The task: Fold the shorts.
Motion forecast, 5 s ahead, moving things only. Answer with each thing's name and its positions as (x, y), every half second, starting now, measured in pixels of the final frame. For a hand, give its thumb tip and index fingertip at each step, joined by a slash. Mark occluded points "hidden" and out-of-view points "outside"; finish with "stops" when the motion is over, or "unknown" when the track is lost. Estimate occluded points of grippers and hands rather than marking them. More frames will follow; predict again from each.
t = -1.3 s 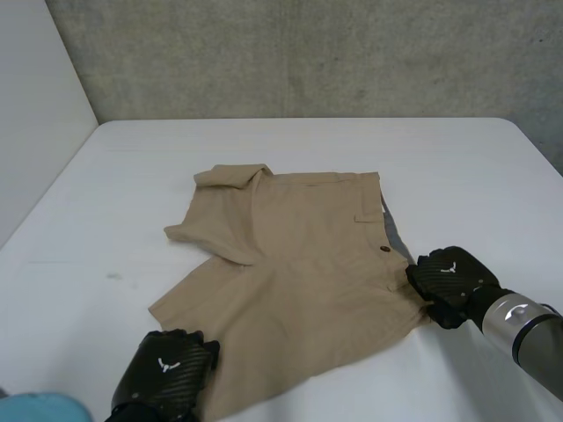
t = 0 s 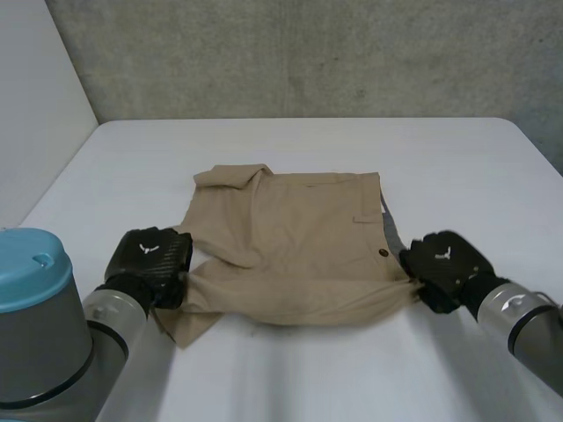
khaki shorts: (286, 251) (299, 284) (304, 267) (309, 247) (308, 250) (307, 251) (304, 248) (304, 248) (339, 254) (352, 258) (297, 258)
left black robot hand: (183, 283)/(187, 263) (143, 365)/(155, 341) (178, 288)/(188, 265) (216, 204)/(223, 184) (214, 202)/(229, 145) (228, 218)/(247, 153) (209, 191)/(223, 127) (197, 249)/(220, 171) (188, 261)/(212, 178) (181, 271)/(205, 183) (180, 275)/(202, 183)
right black robot hand: (420, 291)/(407, 270) (481, 287)/(465, 268) (456, 250)/(440, 230) (428, 213)/(413, 190) (419, 205)/(400, 149) (413, 233)/(389, 166) (417, 243)/(393, 176) (437, 309)/(411, 244) (479, 267)/(460, 222) (463, 249)/(442, 217) (268, 314)/(214, 268)

